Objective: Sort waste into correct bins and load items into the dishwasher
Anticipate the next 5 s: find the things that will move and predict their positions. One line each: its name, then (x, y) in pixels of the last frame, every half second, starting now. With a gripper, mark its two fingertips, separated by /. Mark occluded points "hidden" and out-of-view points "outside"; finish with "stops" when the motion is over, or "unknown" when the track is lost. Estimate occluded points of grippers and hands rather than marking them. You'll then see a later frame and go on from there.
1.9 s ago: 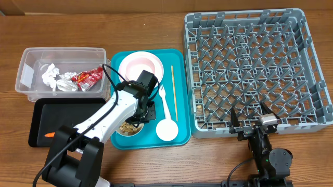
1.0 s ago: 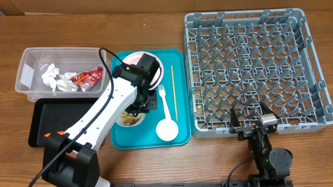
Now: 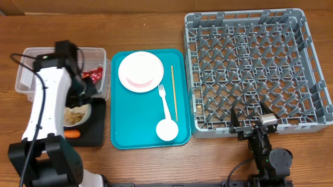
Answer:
white bowl: (76, 112) (77, 112) (85, 107) (82, 101) (78, 106) (76, 107) (76, 105) stops
rice and peanut scraps: (75, 114) (76, 114) (83, 110) (76, 112) (77, 119) (79, 124) (81, 125) stops
robot's left gripper: (88, 103)/(88, 103) (90, 105)/(90, 105) (93, 101)/(93, 101) (82, 98)/(82, 98) (77, 107)/(77, 107) (74, 106)/(74, 106) (73, 104)/(73, 104) stops

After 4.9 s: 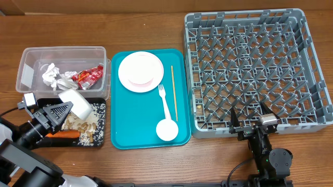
white bowl: (76, 104) (74, 103) (73, 102) (74, 102) (75, 103) (77, 103) (80, 104) (80, 105) (83, 111) (86, 115) (86, 115)
robot's left gripper: (72, 103)/(72, 103) (70, 102)/(70, 102) (70, 102)/(70, 102) (69, 101)/(69, 101) (69, 101)/(69, 101) (71, 102)/(71, 102) (76, 102)/(76, 102) (78, 102)/(78, 102) (80, 104)/(80, 104) (80, 104)/(80, 104) (77, 101)/(77, 101)

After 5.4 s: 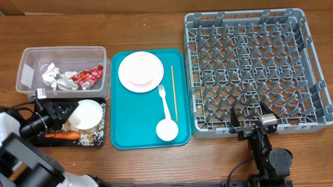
robot's left gripper: (78, 103)/(78, 103) (64, 104)/(69, 100) (63, 115)/(74, 107) (71, 120)/(79, 114) (65, 123)/(78, 113) (67, 126)/(80, 117) (70, 127)/(80, 119) (75, 127)/(77, 125) (65, 116)/(67, 114) (65, 124)/(76, 114) (72, 126)/(79, 120)

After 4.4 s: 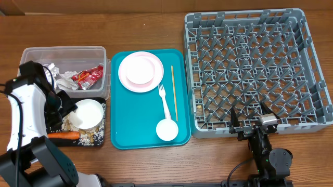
white bowl: (86, 114) (87, 114) (88, 114) (89, 114) (88, 112) (92, 105) (112, 96) (144, 89) (161, 90) (159, 91) (170, 89)
robot's left gripper: (62, 121)/(74, 112) (71, 127)/(80, 120) (74, 124)/(79, 121) (77, 124)/(78, 123) (77, 127)/(78, 127) (74, 119)/(74, 118) (100, 104)/(100, 104) (138, 89)/(138, 89) (147, 93)/(147, 93) (144, 94)/(144, 94) (153, 89)/(154, 89)
robot's right gripper: (233, 109)/(261, 103) (233, 109)/(261, 103) (233, 109)/(261, 103) (233, 109)/(261, 103) (233, 109)/(261, 103) (233, 109)/(261, 103) (233, 109)/(261, 103) (232, 109)/(261, 103) (227, 116)/(256, 102) (227, 94)/(255, 86) (210, 97)/(222, 95)

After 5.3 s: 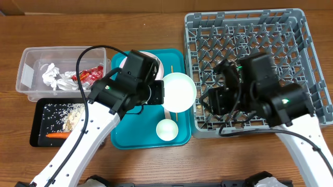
white bowl: (177, 92) (171, 92) (169, 94) (170, 95) (170, 95) (171, 93) (184, 66) (207, 39) (227, 29) hidden hidden
robot's left gripper: (160, 93)/(160, 93) (155, 94)/(155, 94) (152, 95)/(152, 95) (153, 95)/(153, 95) (153, 96)/(153, 96) (154, 96)/(154, 96) (152, 83)/(173, 82) (147, 84)/(175, 83) stops
robot's right gripper: (200, 101)/(211, 98) (190, 97)/(201, 93) (185, 102)/(195, 97) (180, 99)/(190, 95) (185, 96)/(187, 94) (187, 91)/(188, 91) (198, 66)/(198, 66) (240, 28)/(241, 28) (244, 33)/(244, 33) (242, 35)/(242, 35) (229, 52)/(237, 45)

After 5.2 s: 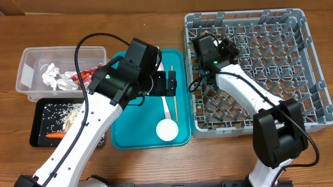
white bowl: hidden (207, 49) (208, 55) (207, 56) (207, 56) (208, 59) stops
robot's left gripper: (147, 84)/(175, 83) (147, 84)/(175, 83) (147, 84)/(175, 83) (147, 84)/(175, 83) (147, 84)/(175, 83) (147, 84)/(175, 83) (143, 76)/(171, 75) (123, 77)/(148, 71) (123, 80)/(141, 72) (131, 78)/(134, 77) (131, 78)/(131, 78)
robot's right gripper: (224, 58)/(235, 47) (222, 60)/(239, 45) (228, 41)/(228, 41) (211, 48)/(213, 47) (212, 63)/(214, 63) (218, 52)/(225, 51) (220, 66)/(229, 65) (220, 69)/(230, 68) (219, 70)/(231, 68) (219, 69)/(231, 68) (214, 69)/(230, 68)

